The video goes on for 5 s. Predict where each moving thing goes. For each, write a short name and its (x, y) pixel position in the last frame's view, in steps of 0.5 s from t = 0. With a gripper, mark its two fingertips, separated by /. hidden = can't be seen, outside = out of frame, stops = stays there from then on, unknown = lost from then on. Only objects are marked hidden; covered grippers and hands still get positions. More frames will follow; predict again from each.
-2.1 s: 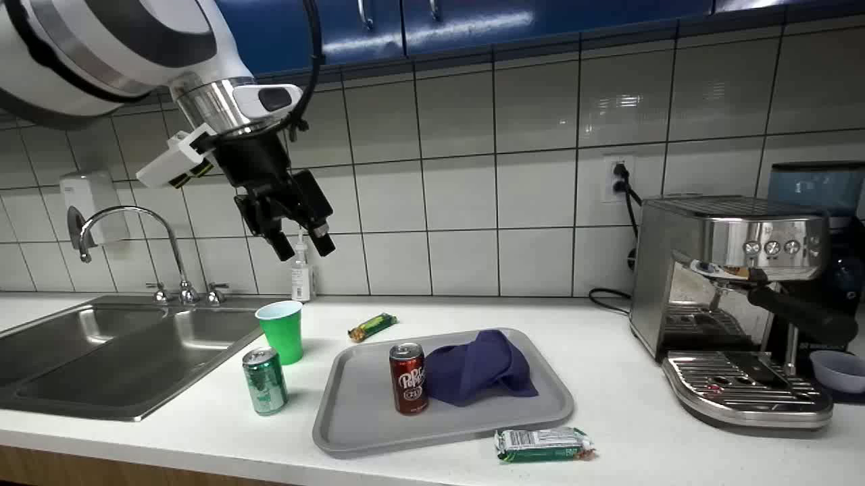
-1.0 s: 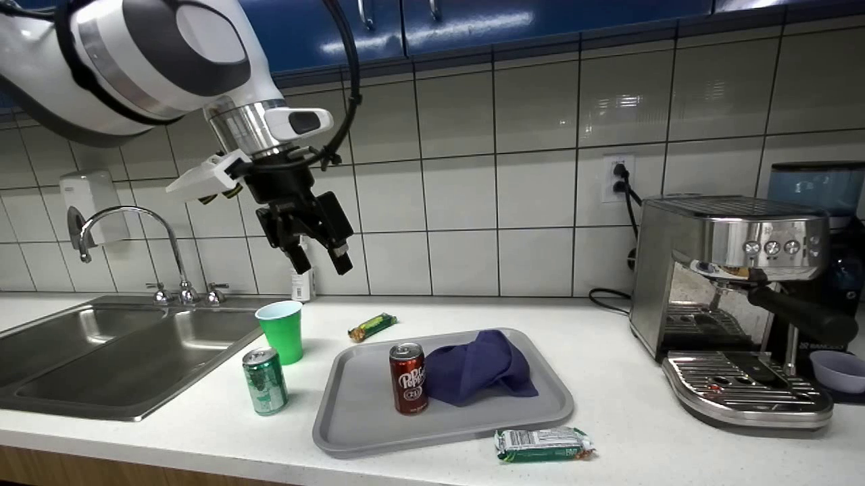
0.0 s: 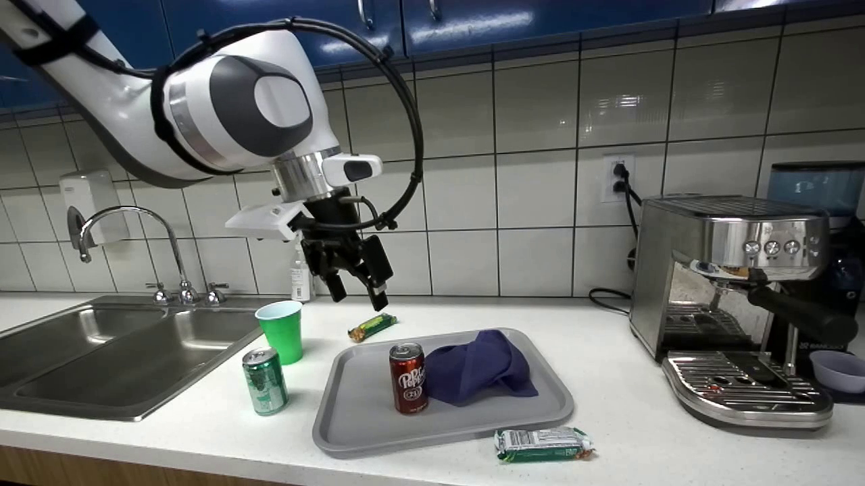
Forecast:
red Dr Pepper can: (408, 378) (408, 378) (408, 378) (408, 378) (408, 378) (408, 378) (408, 378) (407, 374) (407, 360) (406, 348) (395, 343)
gripper: (382, 306)/(341, 300) (398, 321)/(358, 313) (408, 341)/(369, 330) (419, 357)/(380, 345) (423, 368)/(385, 356) (422, 369)/(385, 357) (426, 370)/(395, 361) (423, 369)/(398, 362) (424, 354)/(399, 346) (423, 339)/(398, 332) (413, 336)/(387, 330)

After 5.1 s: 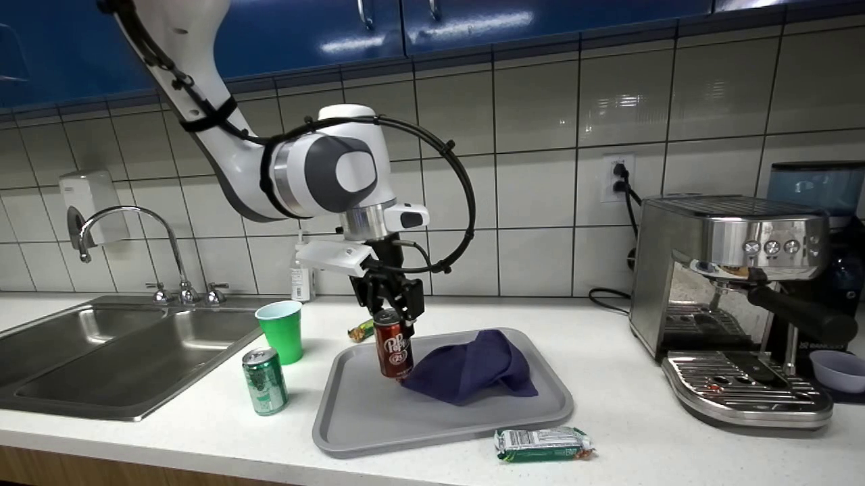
red Dr Pepper can: (393, 343) (362, 353) (332, 363) (304, 374) (288, 386) (279, 395) (277, 399) (279, 404) stops
gripper: (409, 336)/(384, 330) (379, 341)/(352, 336) (345, 351)/(317, 346) (322, 363)/(291, 360) (308, 374)/(276, 372) (297, 384)/(264, 382) (296, 387)/(263, 386) (298, 389)/(264, 390) (304, 393)/(266, 395) (313, 386)/(262, 389) (315, 378)/(264, 381)

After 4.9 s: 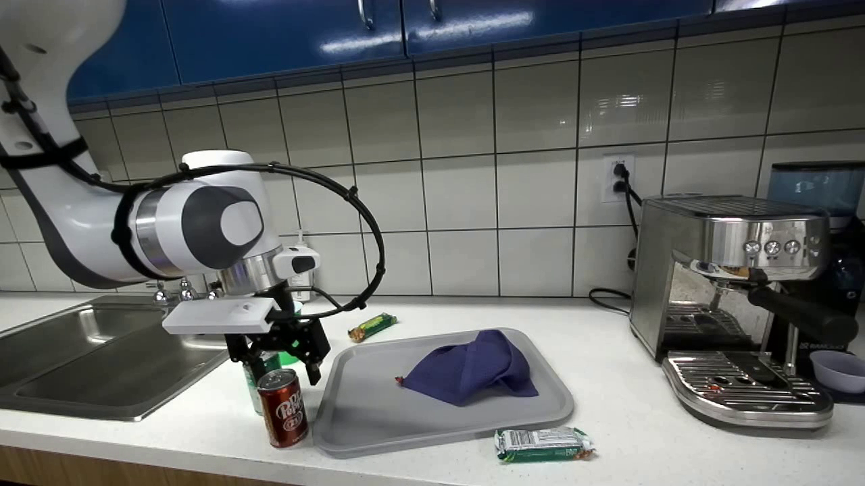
gripper: (314, 380)/(264, 382) (318, 366)/(268, 368) (331, 356)/(282, 356) (364, 345)/(318, 343) (403, 341)/(359, 337) (447, 345)/(404, 340) (478, 355)/(437, 348) (495, 362)/(455, 354) (498, 369)/(460, 360) (502, 374)/(466, 365) (497, 377)/(482, 373)

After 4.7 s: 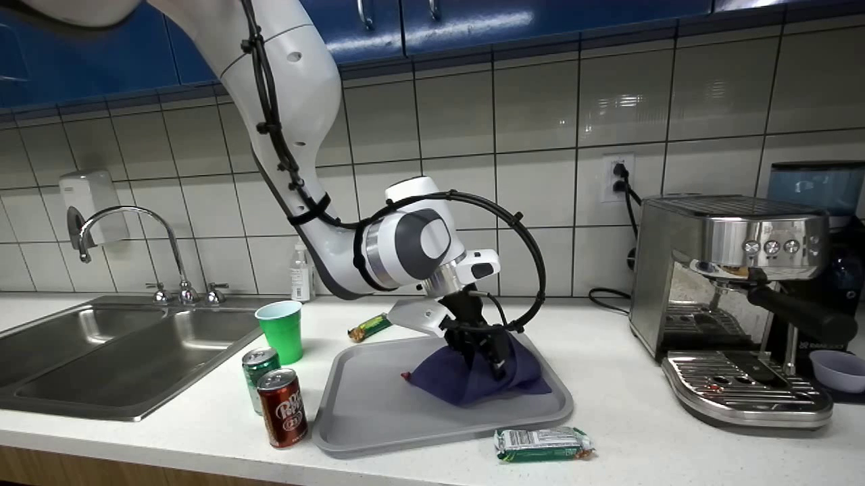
purple cloth: (480, 370) (482, 369) (485, 365) (494, 360) (523, 359) (543, 354) (562, 350) (576, 346) (604, 347) (616, 351) (627, 357)
gripper: (501, 377)/(475, 370) (491, 375)/(487, 374) (492, 364)/(491, 363) (510, 342)/(508, 341) (532, 328)/(531, 327) (552, 315)/(550, 315) (566, 308)/(565, 308) (583, 302)/(581, 301) (602, 301)/(600, 300) (617, 301)/(616, 301) (624, 312)/(622, 312)

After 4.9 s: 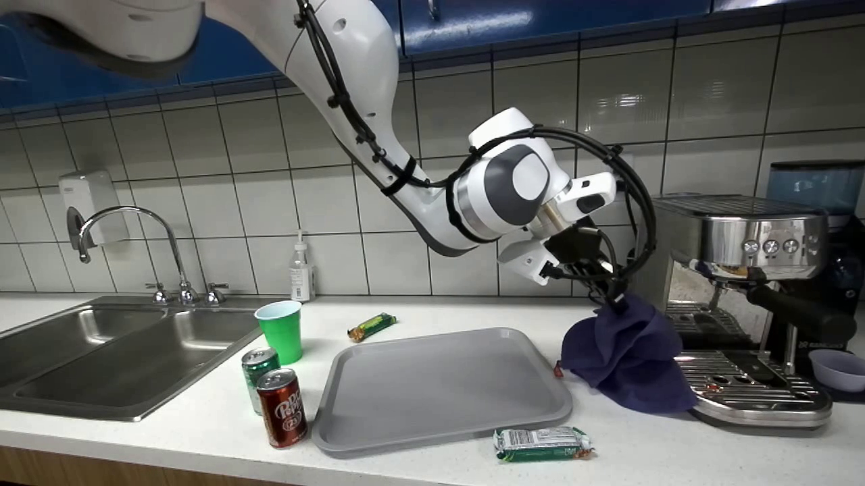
purple cloth: (627, 355) (626, 369) (624, 382) stops
gripper: (624, 310)/(622, 310) (630, 323)/(621, 320) (637, 323)/(605, 313) (617, 317)/(580, 306) (592, 322)/(557, 310) (585, 336)/(549, 322) (577, 371)/(541, 350) (571, 407)/(535, 382) (572, 430)/(536, 402) (571, 445)/(535, 416) (577, 450)/(541, 420)

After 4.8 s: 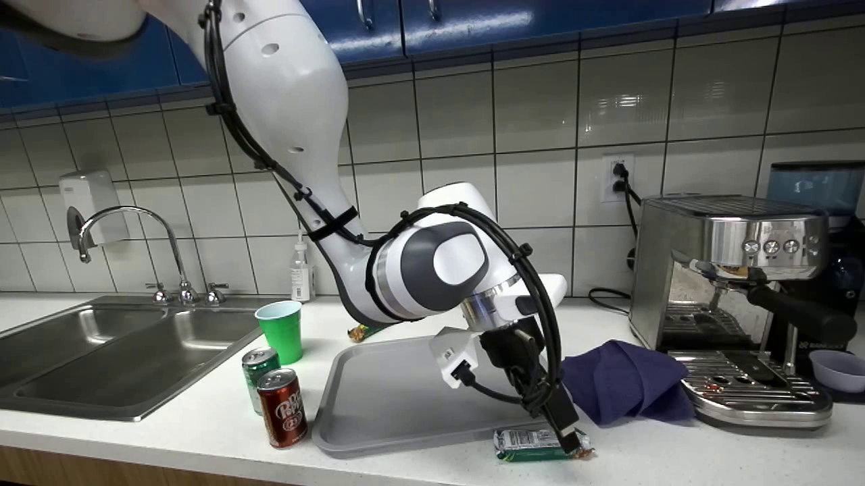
green and white snack bar: (543, 444) (543, 444) (543, 444) (543, 444) (543, 444) (543, 444) (544, 440) (546, 432) (538, 417) (518, 407) (502, 399)
gripper: (574, 447)/(539, 417) (580, 455)/(544, 425) (586, 459)/(550, 429) (581, 460)/(547, 429) (580, 466)/(547, 432) (572, 457)/(551, 434) (571, 453)/(556, 438) (576, 444)/(561, 429) (566, 425)/(551, 411) (543, 410)/(528, 398) (527, 403)/(513, 393)

